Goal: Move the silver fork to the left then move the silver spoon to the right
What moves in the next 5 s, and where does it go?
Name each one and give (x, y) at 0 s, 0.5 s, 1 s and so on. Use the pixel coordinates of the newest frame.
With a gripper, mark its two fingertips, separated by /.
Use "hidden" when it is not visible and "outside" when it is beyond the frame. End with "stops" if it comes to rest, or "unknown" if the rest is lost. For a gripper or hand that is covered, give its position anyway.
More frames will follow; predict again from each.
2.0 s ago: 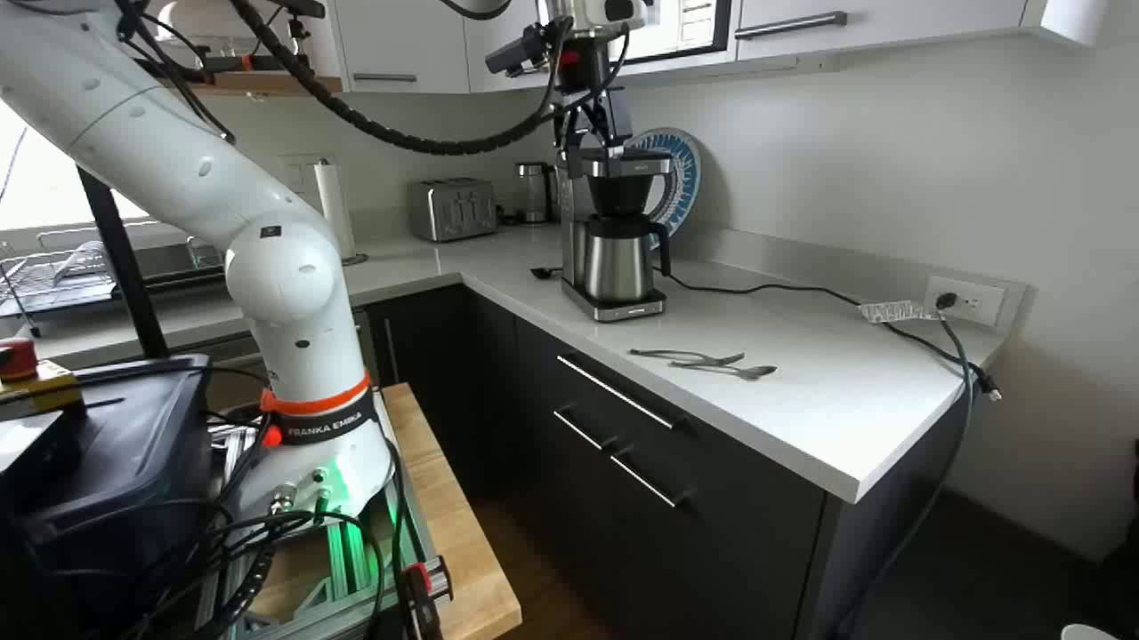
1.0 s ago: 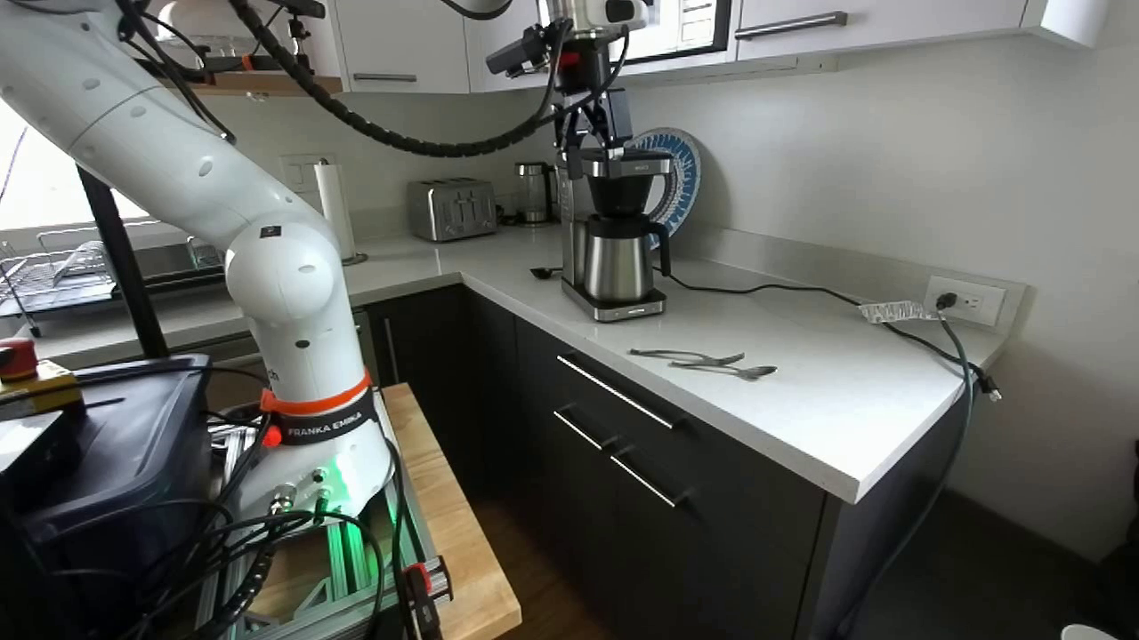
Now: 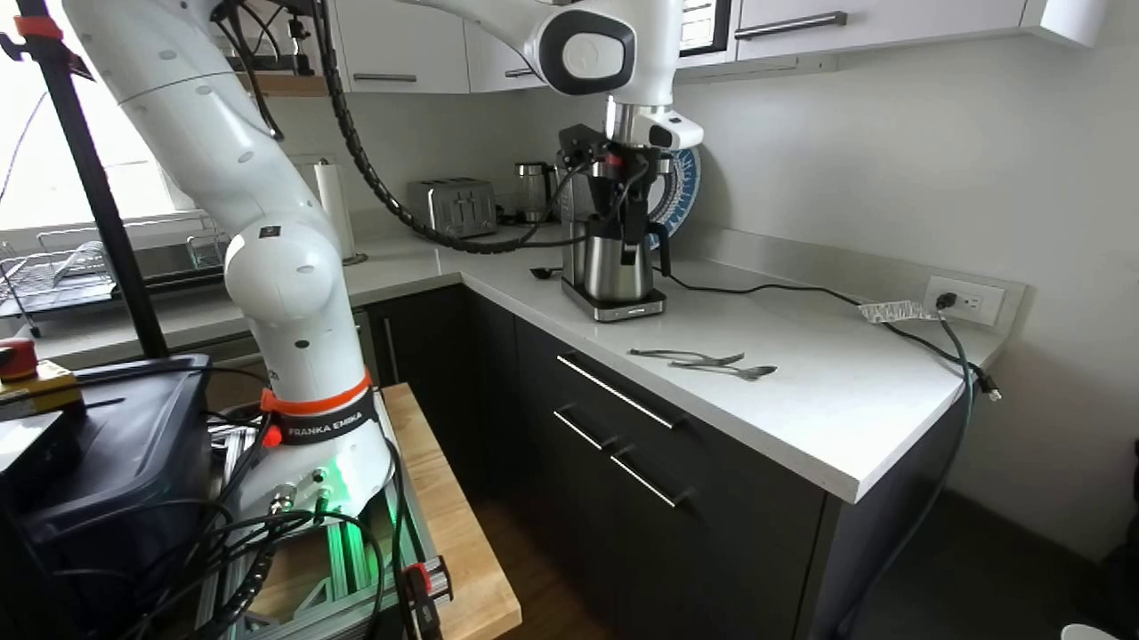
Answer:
silver fork: (689, 356) (689, 356) (689, 356) (689, 356) (689, 356) (689, 356) (689, 356) (714, 330) (733, 299) stops
gripper: (629, 265)/(620, 242) (650, 303)/(648, 277) (656, 304)/(654, 278) (667, 321)/(666, 293) (670, 344)/(670, 317) (677, 355)/(677, 342) (682, 360)/(682, 352) (711, 337)/(711, 335) (735, 303)/(733, 301) (729, 301)/(727, 299) (736, 293)/(733, 292)

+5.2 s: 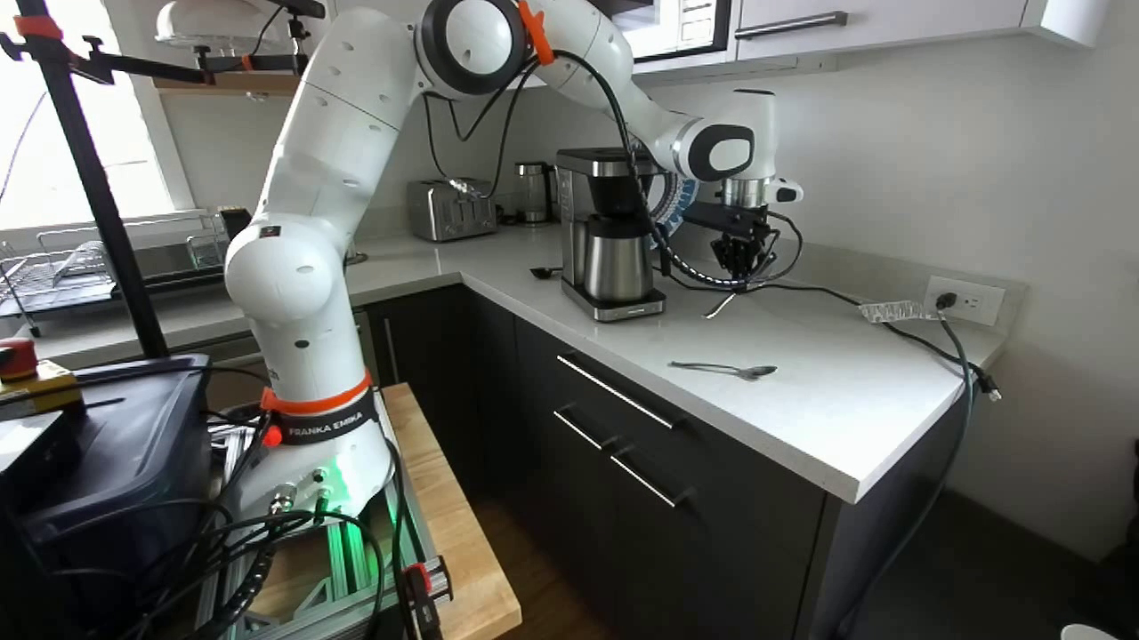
silver fork: (735, 295) (755, 313) (758, 316) (755, 322) stops
gripper: (742, 294)/(739, 292) (762, 313)/(758, 313) (767, 316)/(763, 315) (762, 325)/(758, 323) (767, 324)/(752, 319) (775, 307)/(746, 290) (768, 329)/(749, 310) (733, 360)/(723, 341) (719, 362)/(712, 343) (720, 379)/(717, 361) (732, 377)/(731, 368)

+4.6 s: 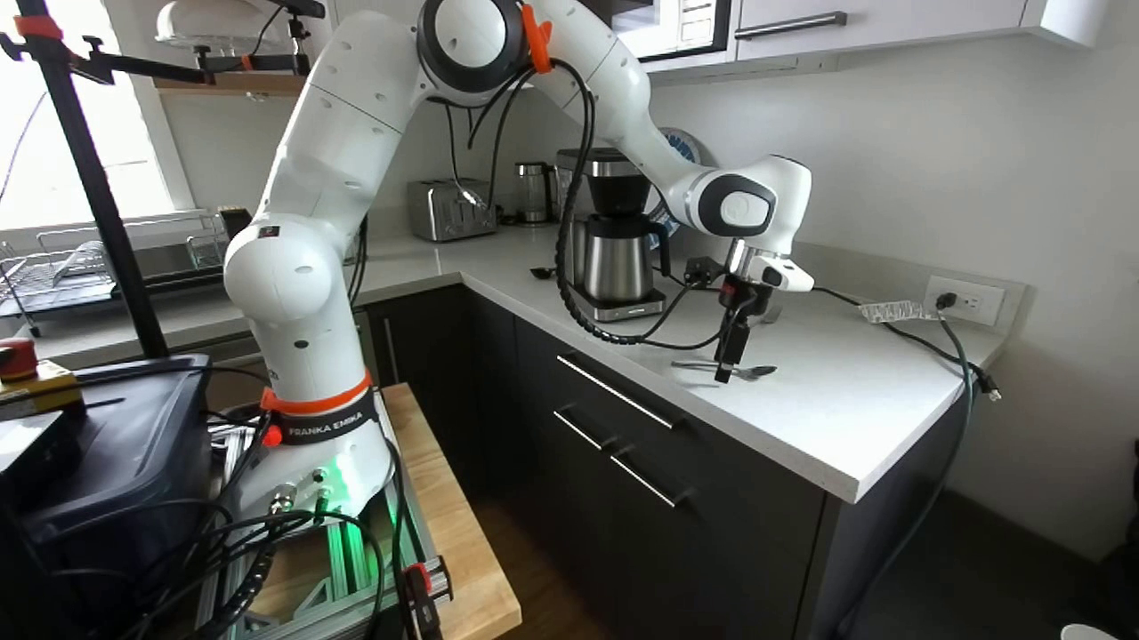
silver spoon: (726, 370) (729, 368) (751, 362) (819, 348) (844, 347) (869, 358) (888, 373) (893, 383) stops
gripper: (723, 382)/(720, 364) (732, 375)/(732, 368) (750, 373)/(749, 372) (834, 351)/(831, 350) (851, 354)/(848, 353) (882, 357)/(877, 357) (902, 377)/(896, 377) (906, 383)/(900, 382) (915, 388)/(891, 383) (912, 347)/(858, 334) (949, 300)/(890, 291)

